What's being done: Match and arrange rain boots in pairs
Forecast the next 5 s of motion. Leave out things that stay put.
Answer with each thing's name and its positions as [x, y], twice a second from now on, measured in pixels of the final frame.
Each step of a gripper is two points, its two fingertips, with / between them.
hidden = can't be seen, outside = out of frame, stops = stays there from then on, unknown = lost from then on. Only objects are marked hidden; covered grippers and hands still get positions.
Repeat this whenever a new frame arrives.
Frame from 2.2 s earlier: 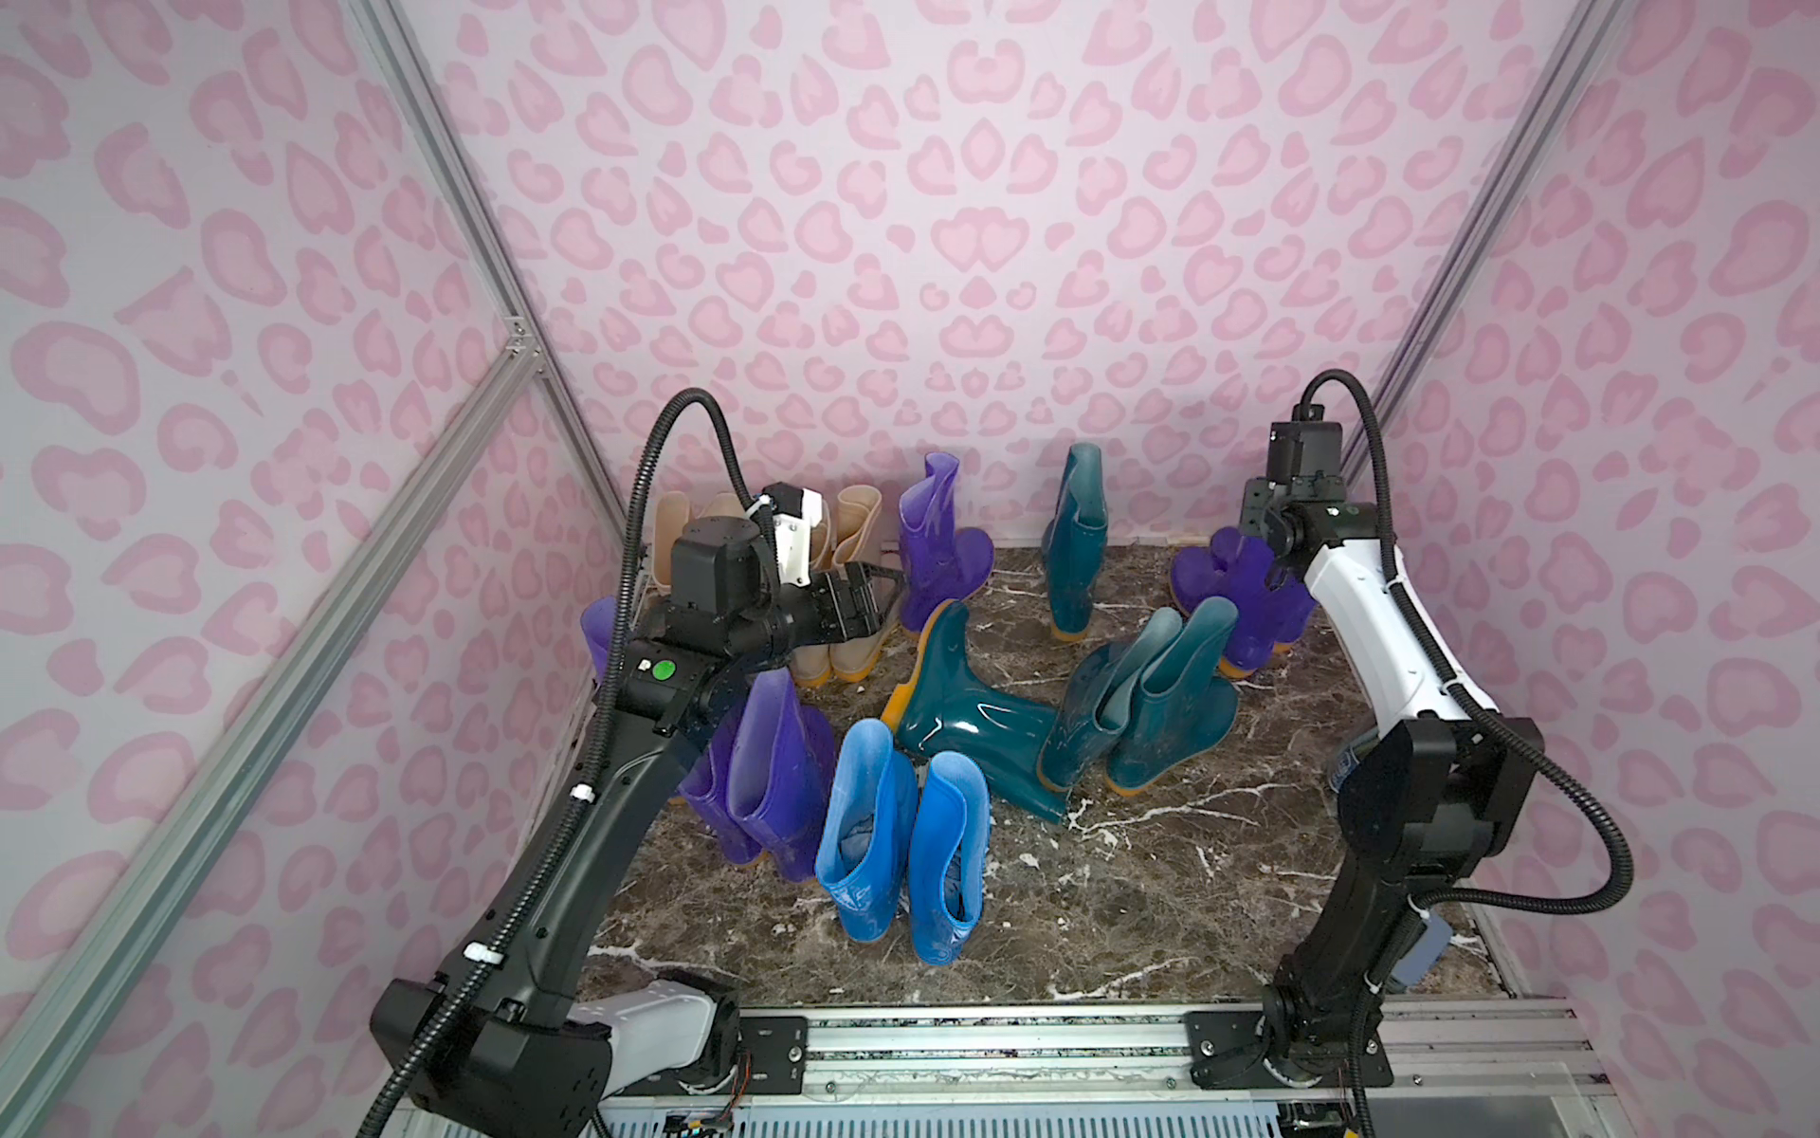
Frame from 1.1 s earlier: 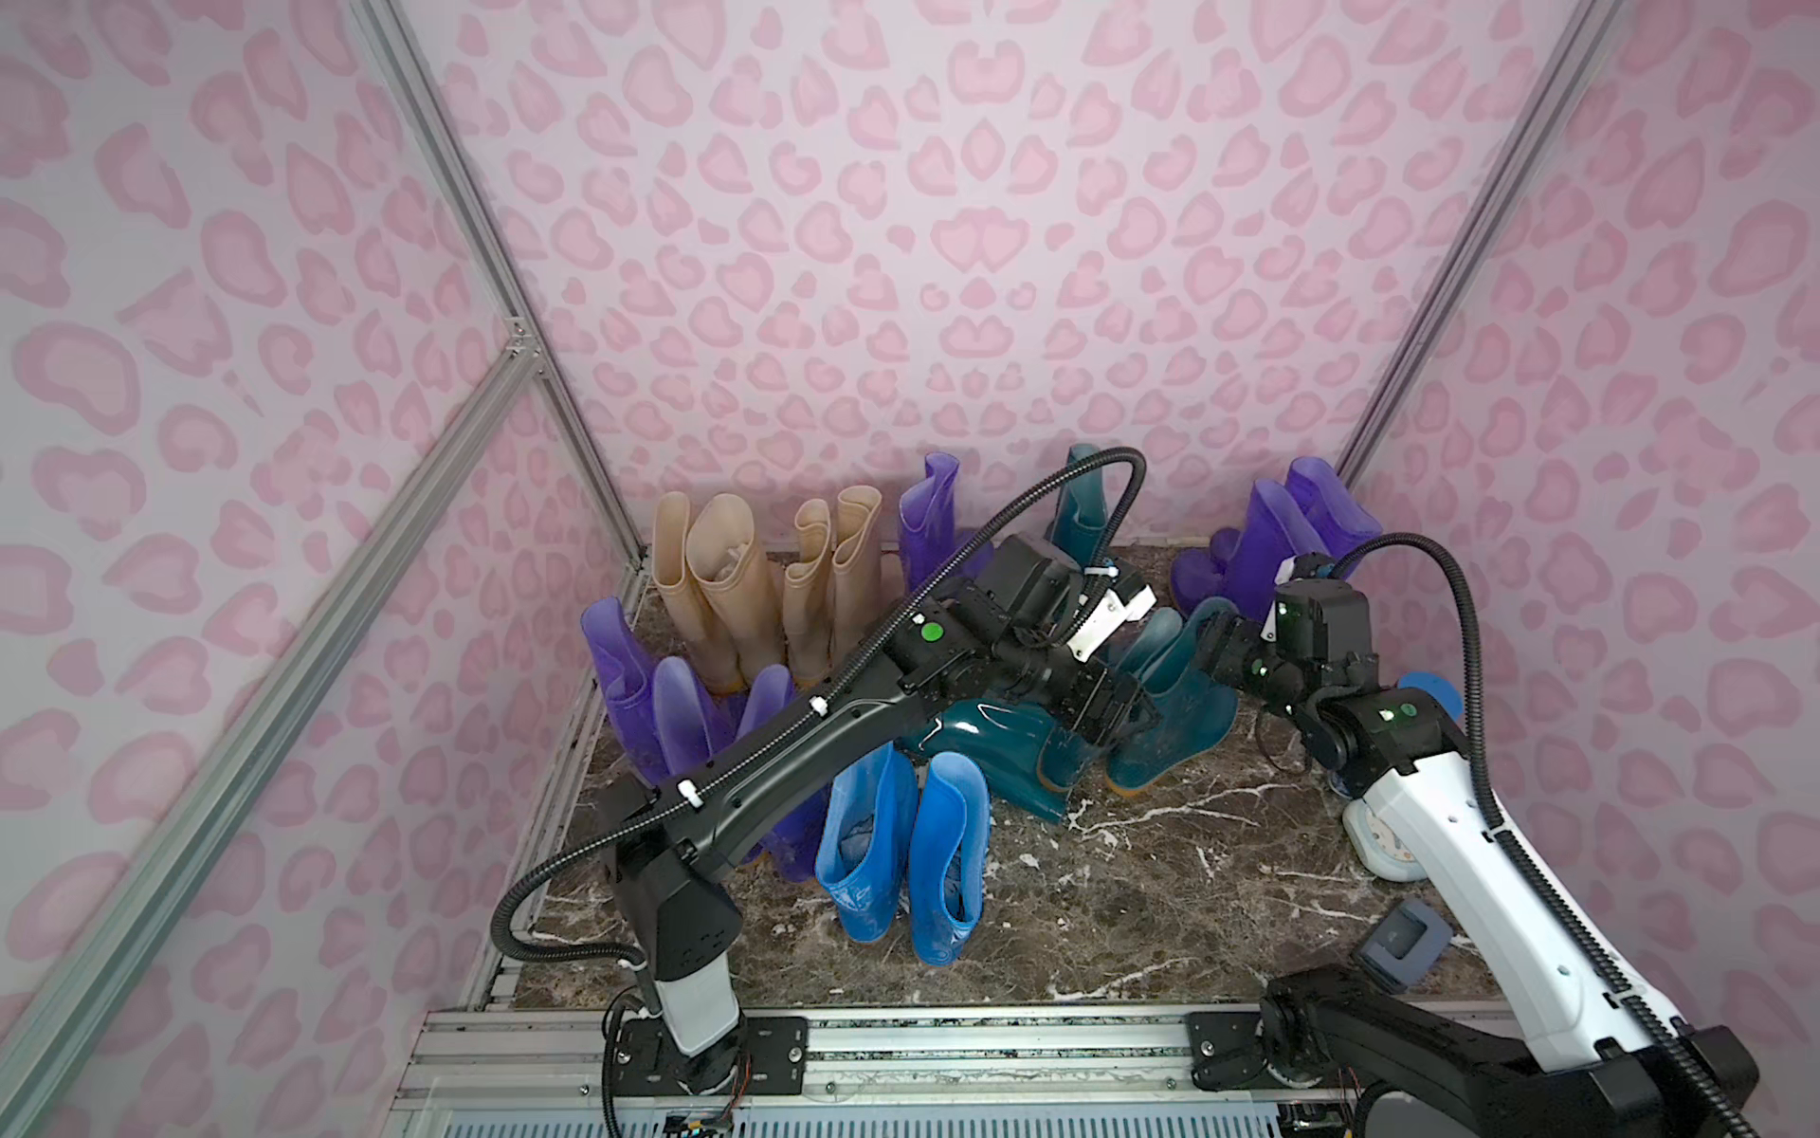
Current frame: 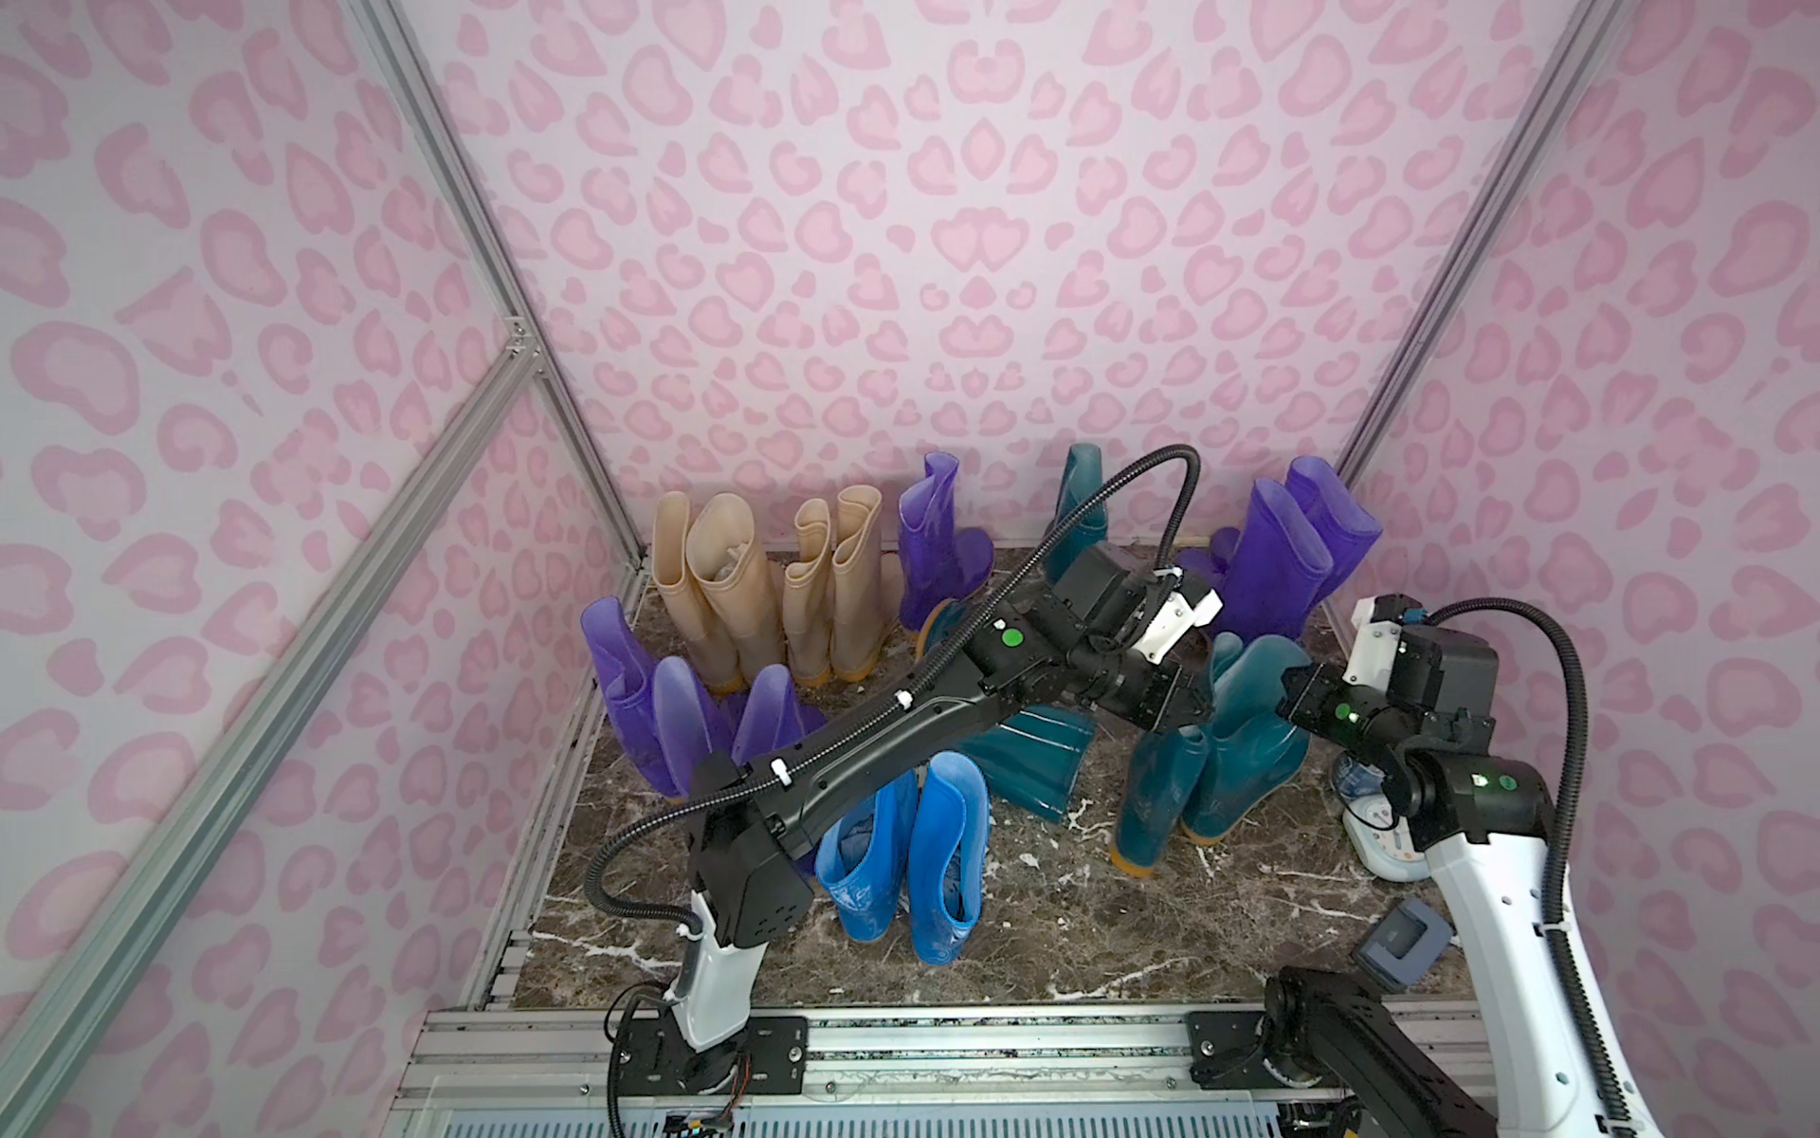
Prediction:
grey-teal rain boot: [1251, 737] [1260, 745] [1233, 764] stops
dark teal rain boot: [984, 723] [984, 723] [984, 723] [984, 723] [984, 723] [984, 723] [984, 723] [994, 710] [1024, 676] [1040, 656] [1038, 652]
robot's left gripper: [1211, 715]/[1213, 716] [1212, 745]/[1214, 746] [1165, 704]/[1221, 741] [1025, 642]/[1097, 674] [1040, 708]/[1069, 735] [1021, 789]/[1067, 840] [1036, 802]/[1055, 821] [1052, 745]/[1055, 747] [1073, 662]/[1076, 664] [1069, 644]/[1073, 645] [965, 607]/[1027, 624]
robot's right gripper: [1284, 673]/[1286, 674] [1277, 686]/[1279, 687] [1267, 699]/[1269, 700] [1264, 700]/[1302, 717] [1317, 615]/[1367, 635] [1302, 598]/[1353, 617] [1292, 603]/[1344, 620] [1290, 585]/[1340, 599] [1231, 556]/[1279, 563] [1164, 539]/[1213, 541] [1051, 558]/[1125, 552]

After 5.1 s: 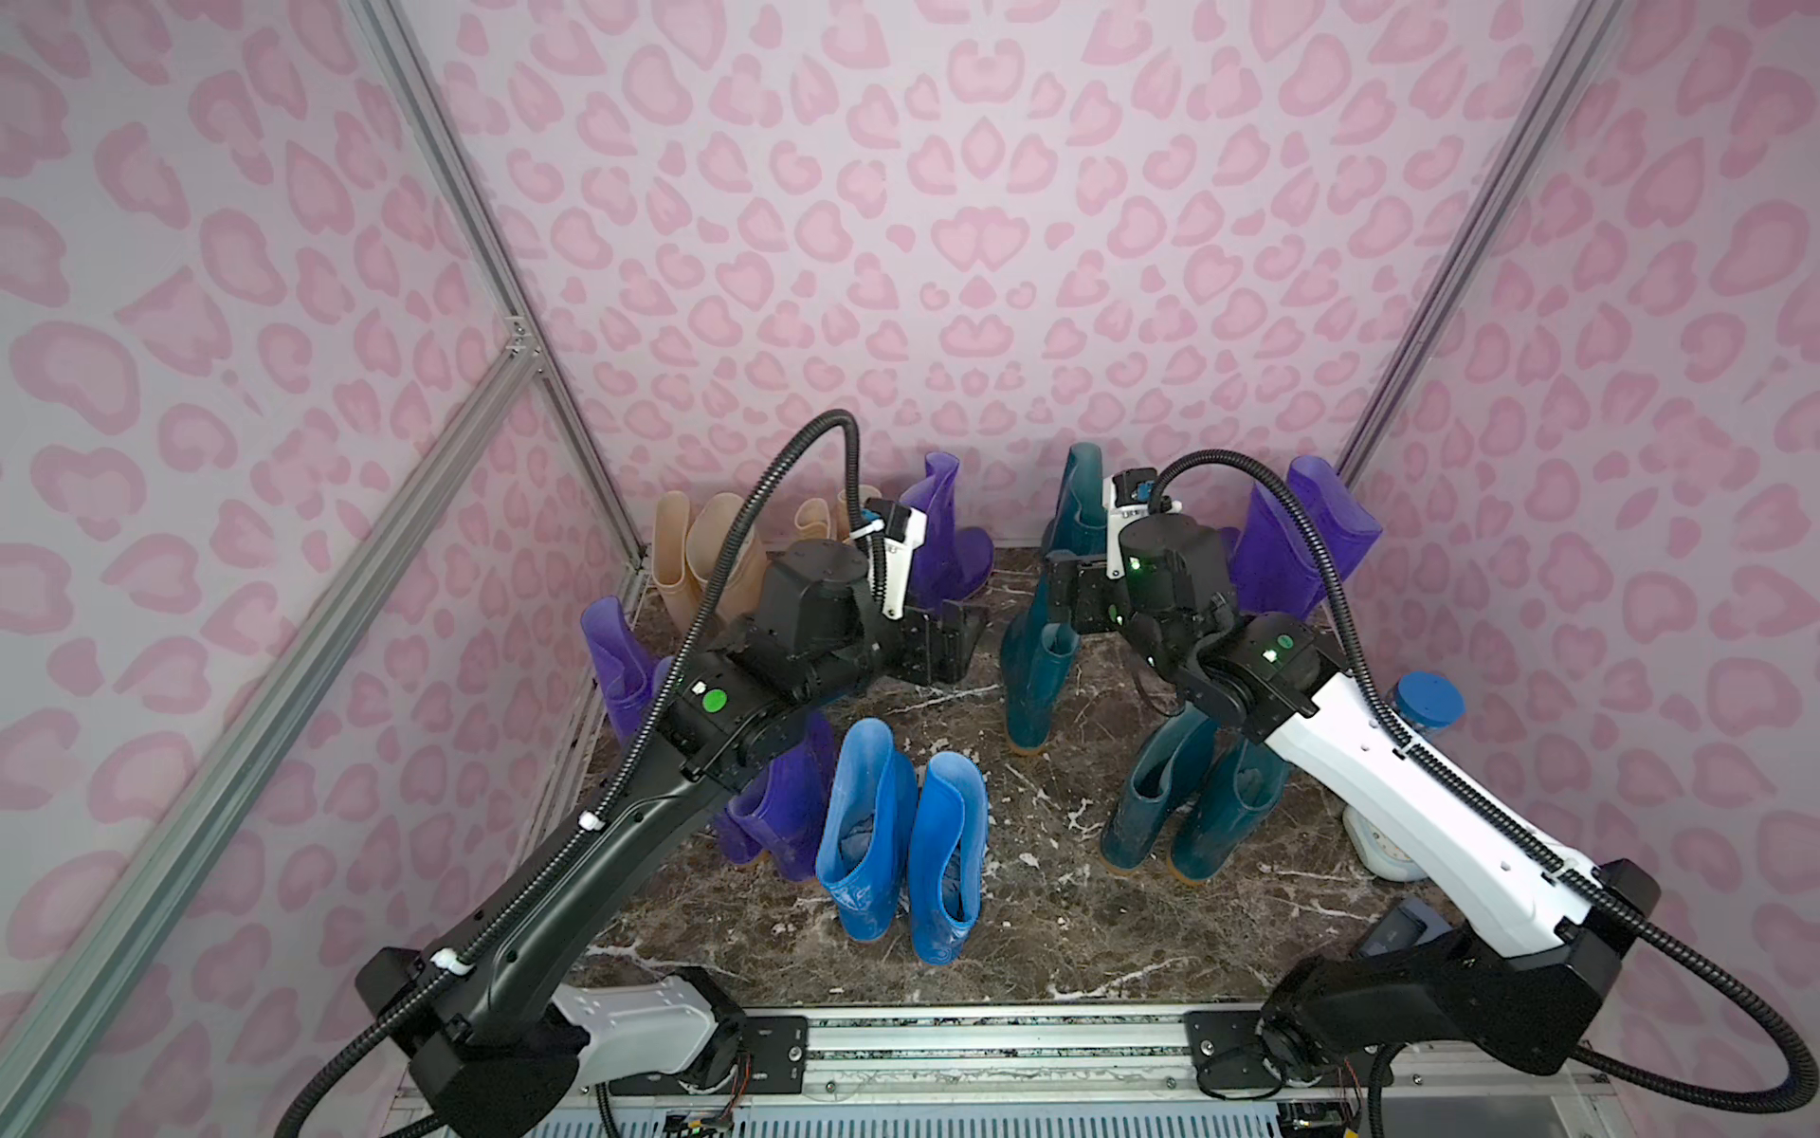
dark teal rain boot: [1038, 652] [1038, 652] [1038, 652] [1049, 627] [1068, 594] stops
dark teal rain boot: [1075, 541] [1075, 541] [1079, 539] [1114, 536] [1151, 543] [1152, 561] [1144, 570] stops
robot's left gripper: [920, 599]/[987, 614] [997, 617]/[1067, 635] [1015, 640]/[1085, 660] [1065, 599]/[1069, 599] [1098, 561]/[1101, 562] [1097, 535]/[1100, 536] [1103, 541]/[1106, 542] [1074, 516]/[1128, 527] [944, 451]/[1007, 459] [680, 547]/[764, 542] [701, 654]/[764, 639]
robot's right gripper: [1049, 562]/[1128, 556] [1077, 507]/[1148, 508] [1069, 481]/[1112, 483] [1146, 470]/[1148, 470] [1162, 483]/[1164, 483] [1165, 494]/[1167, 494] [1155, 506]/[1157, 506] [1148, 504]/[1149, 505] [1144, 489]/[1170, 502] [1116, 468]/[1165, 474] [911, 577]/[967, 552]

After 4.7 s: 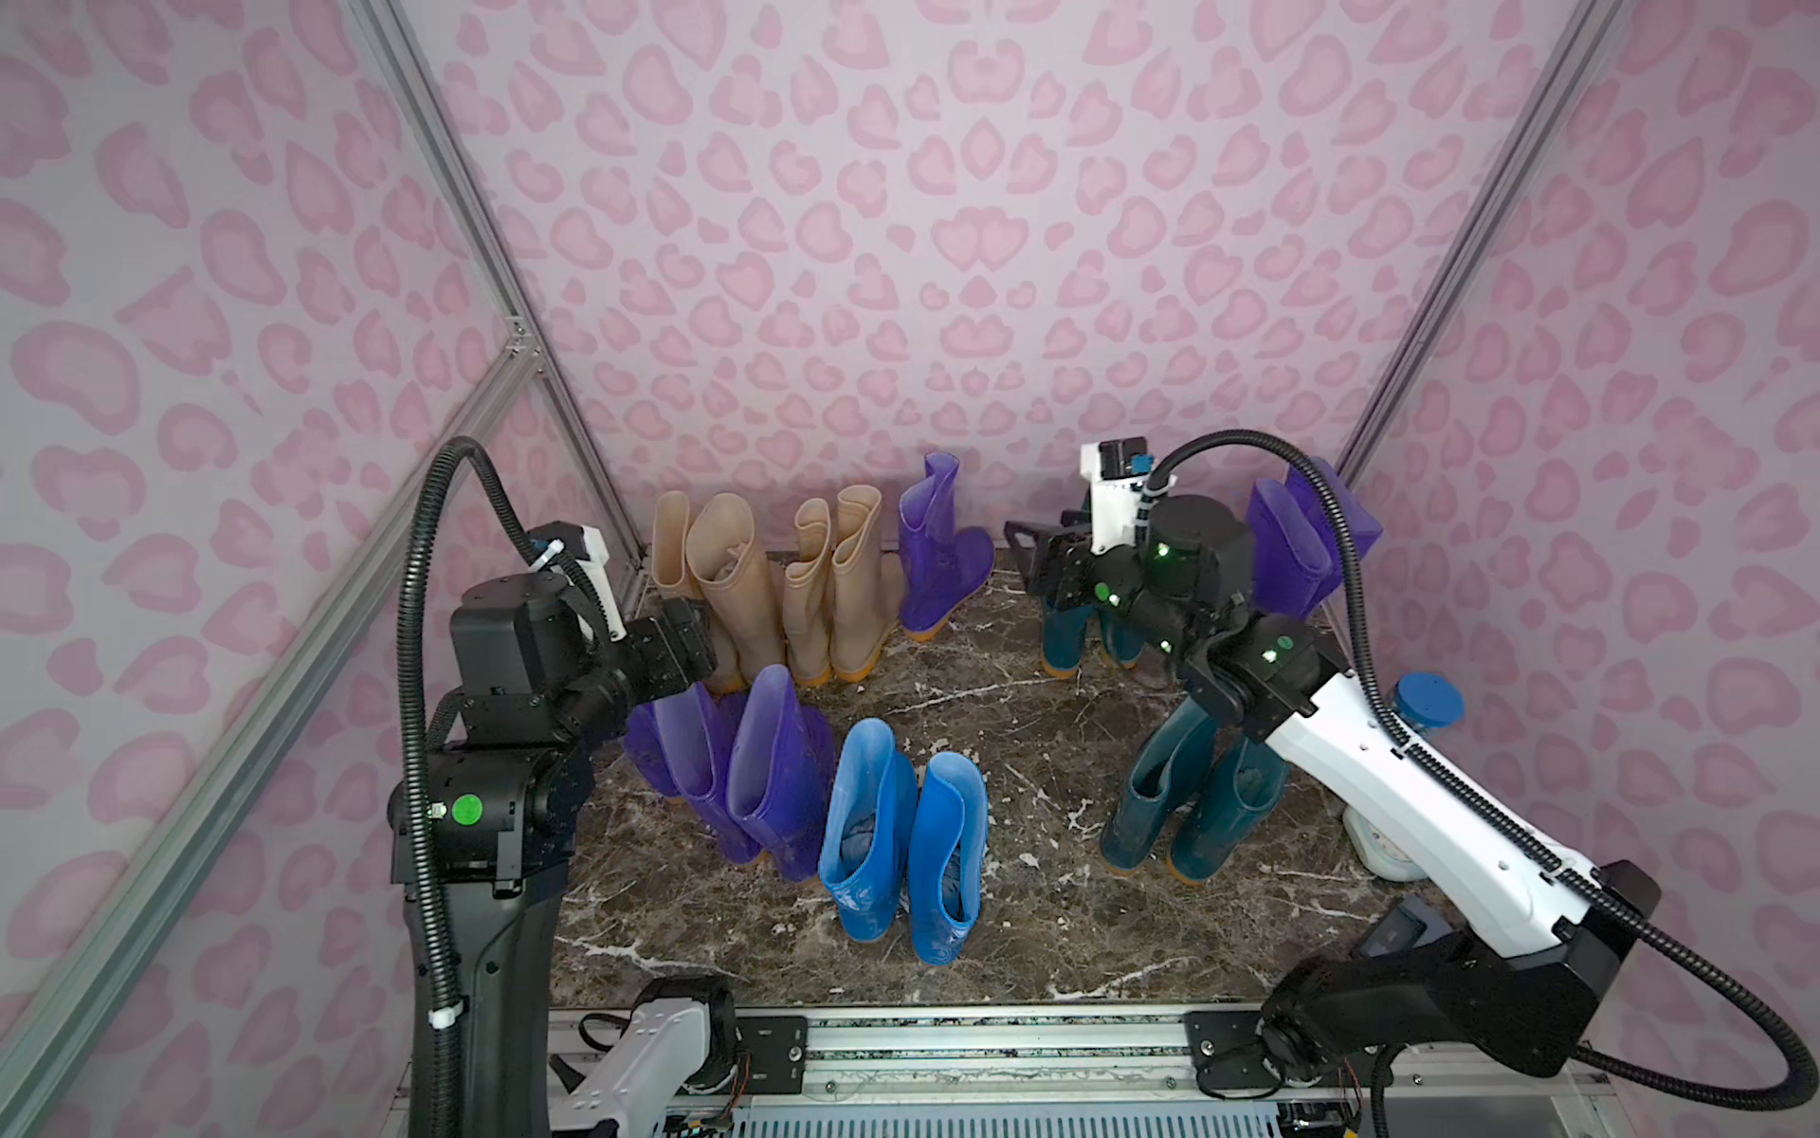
blue rain boot: [867, 828] [867, 828] [867, 828] [914, 795] [960, 762] [999, 744] stops
blue rain boot: [947, 853] [947, 853] [947, 853] [988, 816] [1030, 778] [1071, 757] [1074, 764] [1070, 769] stops
robot's left gripper: [630, 628]/[708, 605] [781, 673]/[843, 677] [831, 733]/[893, 753] [891, 780]/[892, 780] [991, 703]/[995, 704] [1055, 683]/[1059, 683] [1053, 698]/[1056, 698] [994, 684]/[1033, 677] [1034, 659]/[1083, 673] [1194, 673]/[1246, 706] [1209, 698]/[1211, 699]
robot's right gripper: [1010, 525]/[1063, 516] [909, 608]/[968, 580] [933, 763]/[990, 726] [961, 772]/[962, 772] [1036, 691]/[1040, 691] [1093, 669]/[1095, 669] [1086, 683]/[1089, 682] [1062, 660]/[1103, 655] [1224, 644]/[1299, 665] [1283, 703]/[1329, 725] [1245, 677]/[1247, 678]

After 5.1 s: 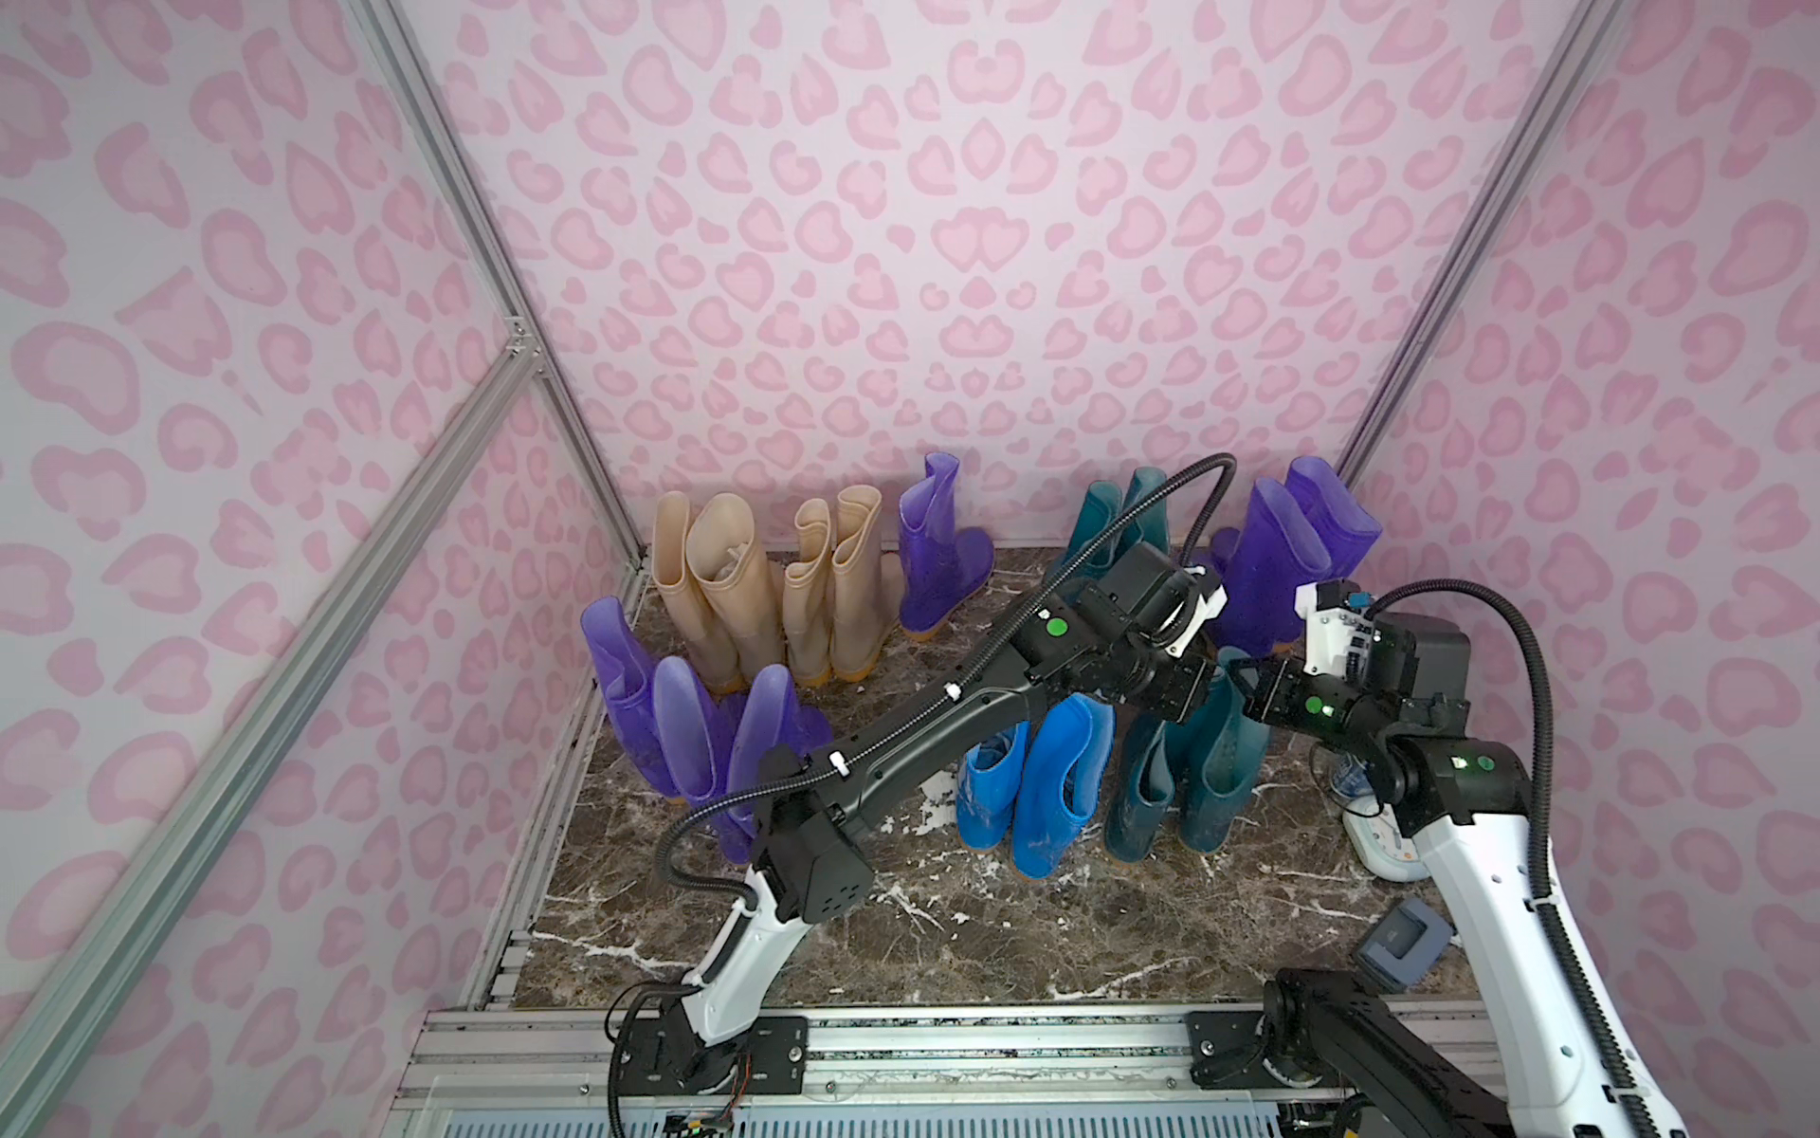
purple rain boot: [708, 760] [708, 760] [708, 760] [708, 760] [708, 760] [708, 760] [715, 762] [736, 757] [803, 757] [832, 758] [846, 758]
purple rain boot: [779, 771] [779, 771] [779, 771] [779, 771] [779, 771] [779, 771] [790, 770] [863, 759] [883, 749] [905, 751] [920, 751]
robot's left gripper: [1206, 699]/[1209, 700] [1203, 694]/[1207, 695] [1187, 690]/[1191, 690] [1164, 658]/[1235, 662] [781, 564]/[872, 563] [602, 673]/[696, 639] [662, 732]/[737, 706] [728, 713]/[733, 712] [791, 708]/[795, 708] [840, 710]/[843, 710] [851, 714]/[856, 714]
robot's right gripper: [1229, 666]/[1230, 666] [1243, 665]/[1244, 666] [1237, 669]/[1238, 670] [1253, 612]/[1300, 624] [946, 641]/[1005, 616] [750, 715]/[820, 670] [791, 697]/[792, 696] [851, 685]/[853, 684] [879, 673]/[881, 673] [914, 673]/[916, 673] [921, 673]/[935, 671]

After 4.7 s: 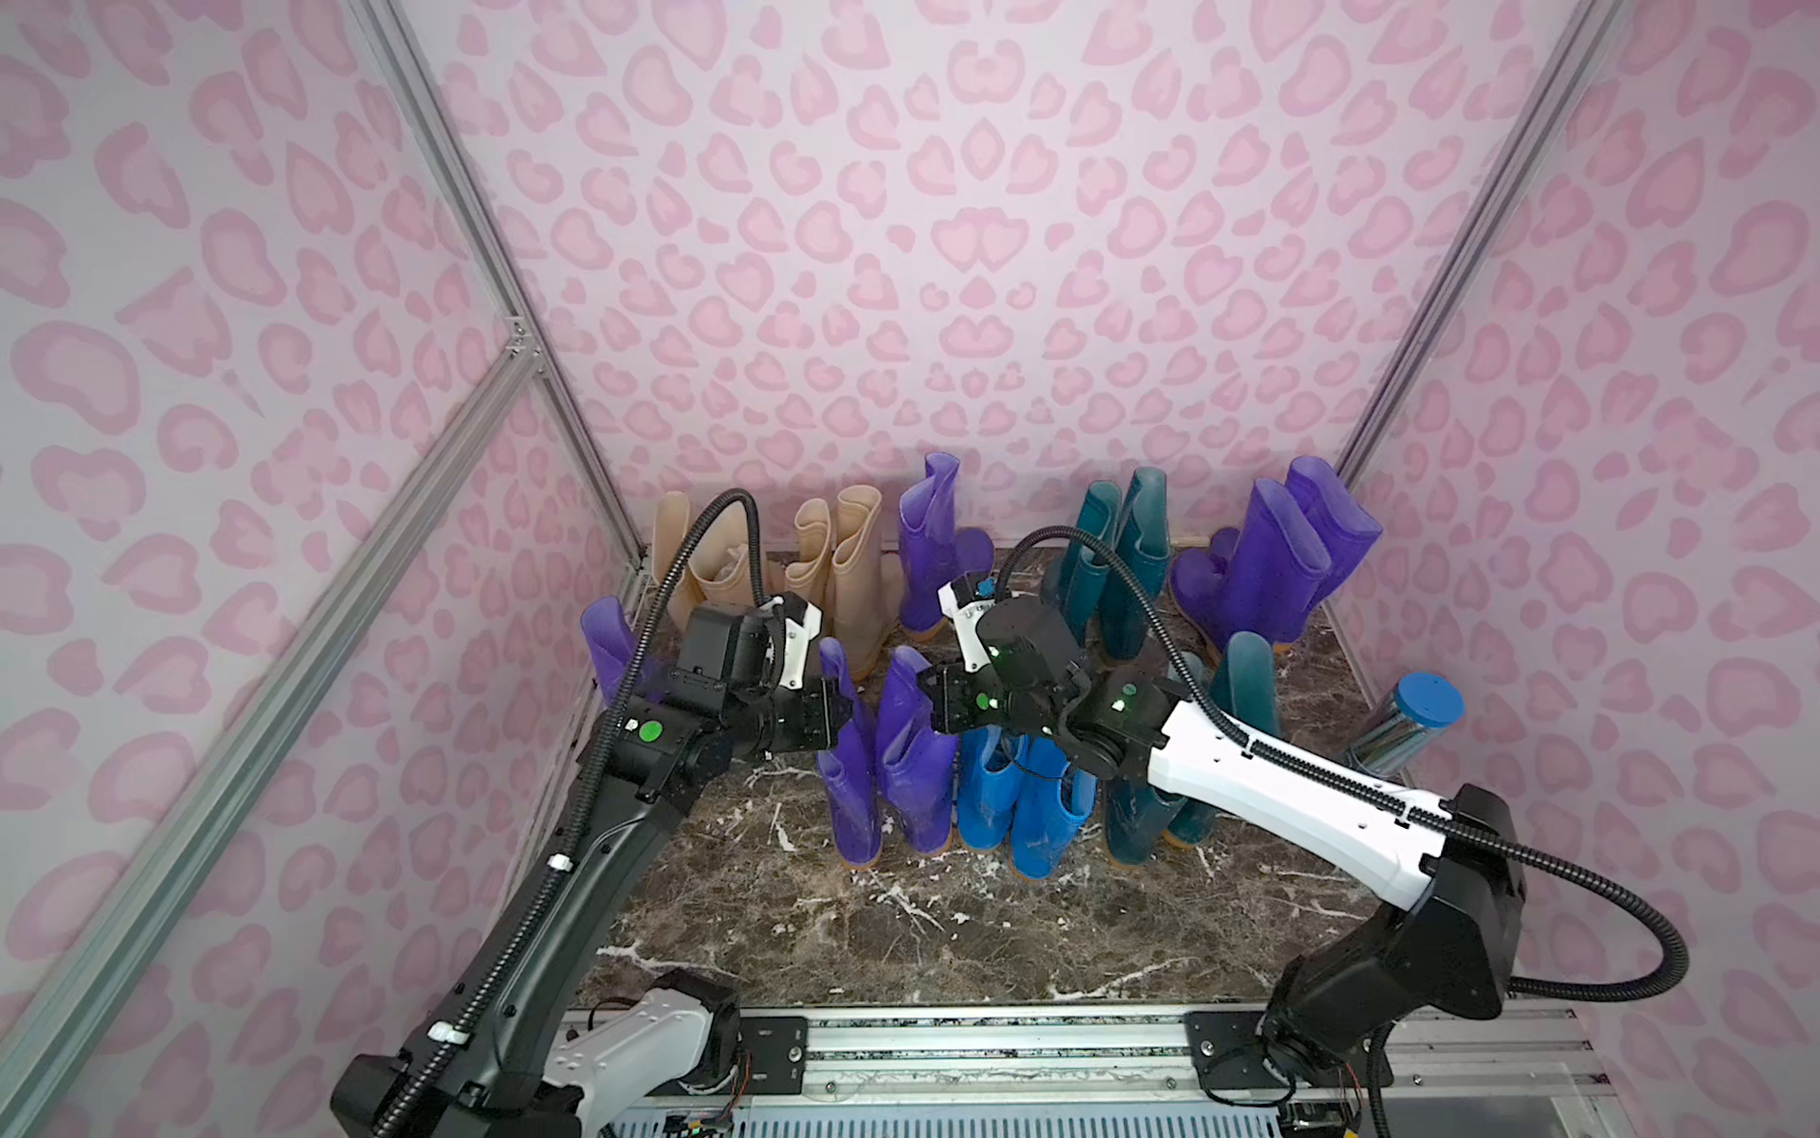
purple rain boot: [637, 700] [637, 700] [637, 700] [644, 704] [709, 733] [759, 732] [767, 729] [768, 728] [768, 731] [762, 703] [808, 578]
robot's left gripper: [850, 707]/[853, 707] [787, 679]/[861, 678] [565, 688]/[657, 649] [627, 670]/[633, 667] [694, 697]/[697, 695] [723, 694]/[748, 663] [611, 685]/[678, 624] [579, 733]/[652, 669] [585, 729]/[659, 667] [581, 720]/[655, 657] [599, 693]/[670, 636]
robot's right gripper: [920, 678]/[922, 677] [921, 633]/[960, 625] [935, 628]/[989, 609] [946, 631]/[996, 611] [891, 642]/[939, 613] [857, 658]/[910, 621] [725, 692]/[789, 632] [709, 709]/[758, 650] [732, 687]/[734, 683] [744, 630]/[747, 627] [823, 498]/[826, 495]

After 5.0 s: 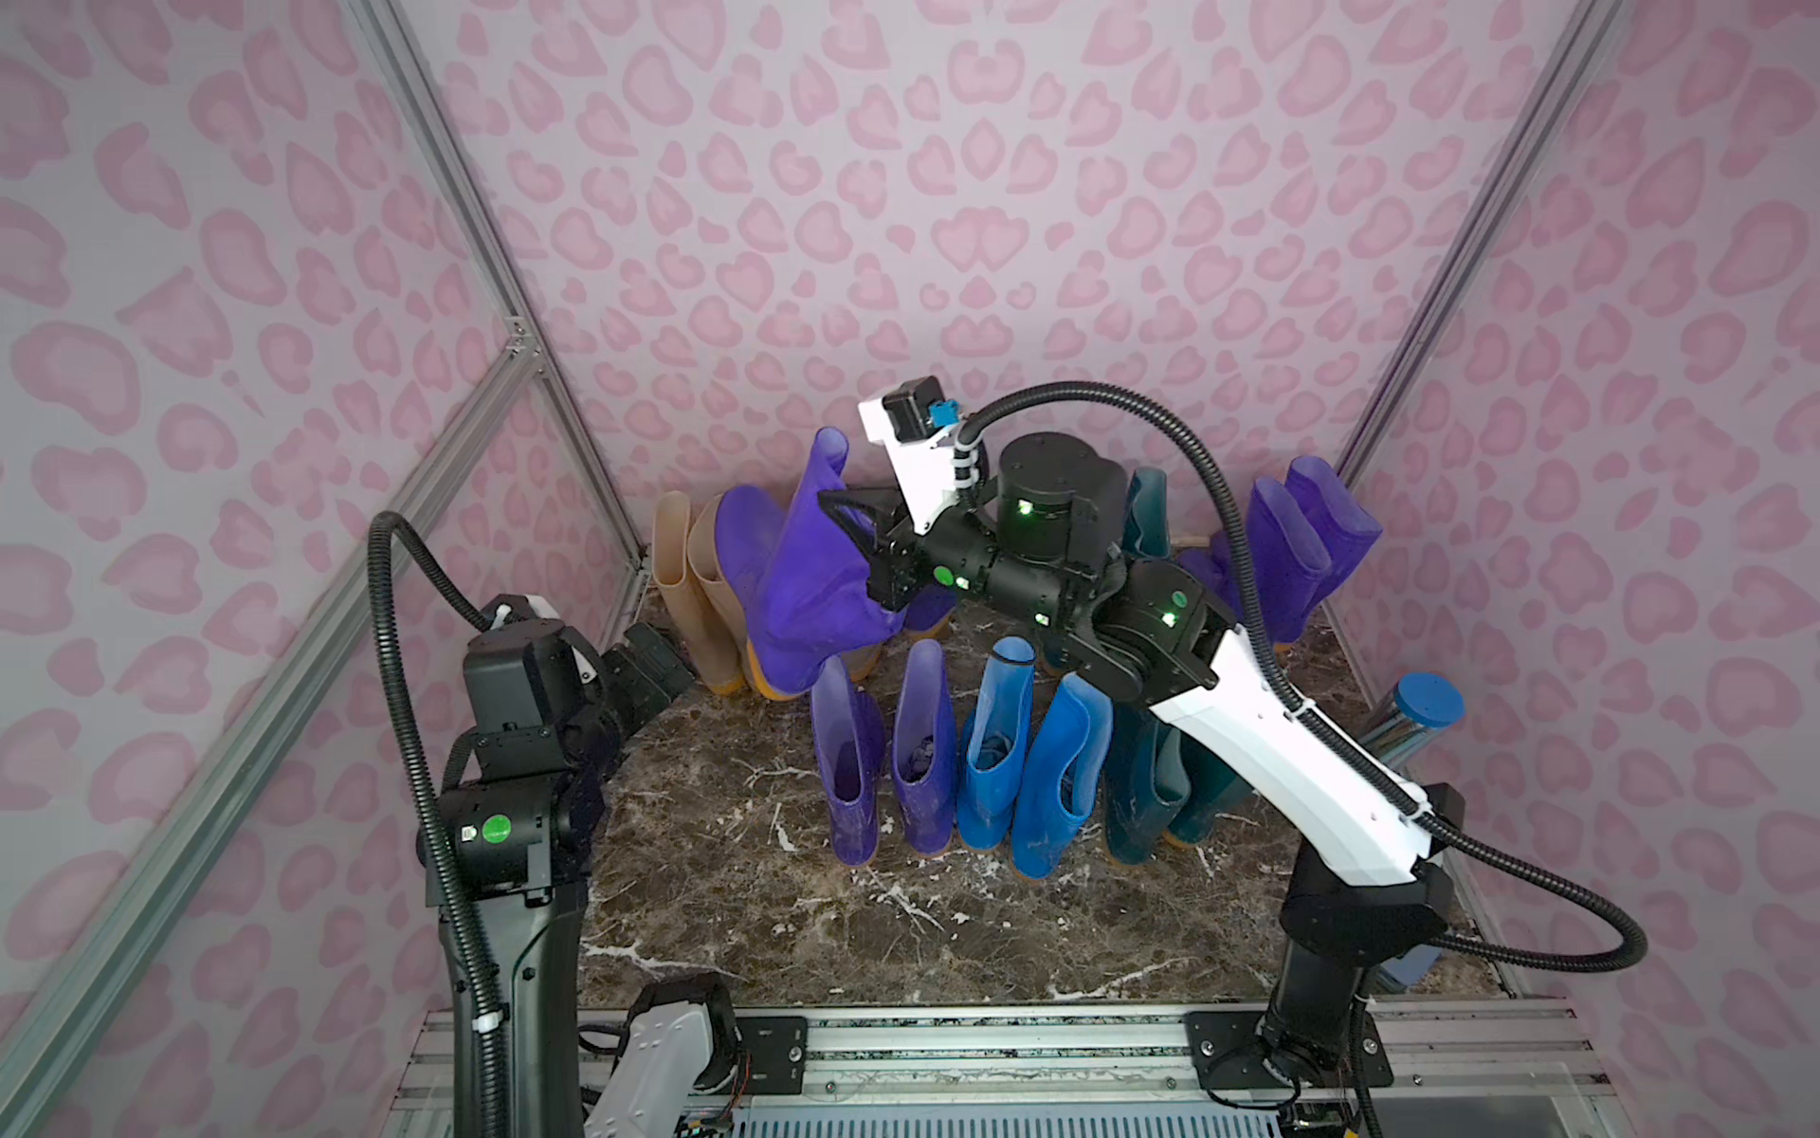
purple rain boot: [808, 578] [1075, 432] [1046, 463] [1017, 493] [999, 543] [1020, 562] stops
robot's left gripper: [599, 694]/[670, 636] [655, 650]/[713, 606] [677, 646]/[734, 605] [682, 640]/[738, 601] [690, 647]/[746, 608] [694, 643]/[750, 605] [737, 608]/[797, 578] [888, 516]/[950, 518] [905, 536]/[950, 540] [942, 541]/[946, 542] [978, 562]/[982, 562]
robot's right gripper: [823, 498]/[826, 495] [1058, 366]/[1062, 366] [1060, 373]/[1063, 372] [1020, 426]/[1023, 426] [1007, 470]/[1010, 469] [1028, 503]/[1031, 503] [1006, 501]/[1042, 490] [1073, 506]/[1123, 505] [1107, 520]/[1158, 520] [1108, 534]/[1157, 534] [1112, 539]/[1161, 539]

